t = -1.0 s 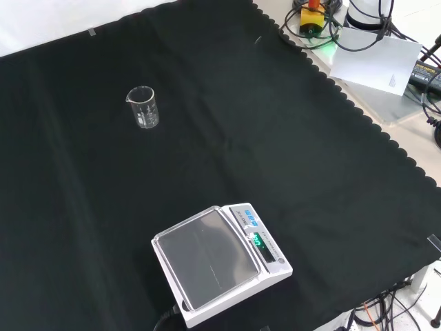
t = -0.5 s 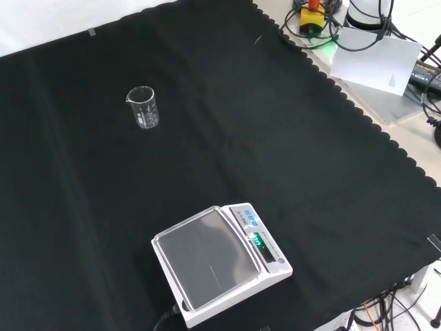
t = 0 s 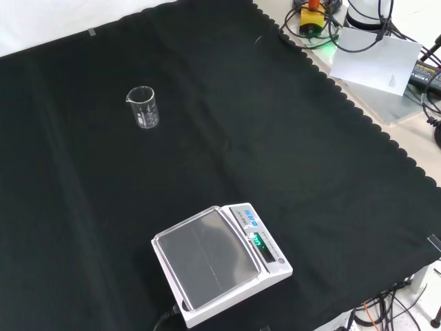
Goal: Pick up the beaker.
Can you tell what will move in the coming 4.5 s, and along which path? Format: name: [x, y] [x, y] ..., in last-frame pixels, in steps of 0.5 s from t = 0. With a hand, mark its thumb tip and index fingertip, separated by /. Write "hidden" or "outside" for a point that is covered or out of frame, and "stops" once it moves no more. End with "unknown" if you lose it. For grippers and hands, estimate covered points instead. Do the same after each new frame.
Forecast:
five-fingered robot hand: outside outside [193, 32]/[129, 7] [178, 60]/[117, 37] [162, 88]/[105, 67] [154, 108]/[100, 90] [158, 117]/[104, 100] [160, 120]/[115, 108] [162, 120]/[130, 110] [161, 120]/[132, 108]

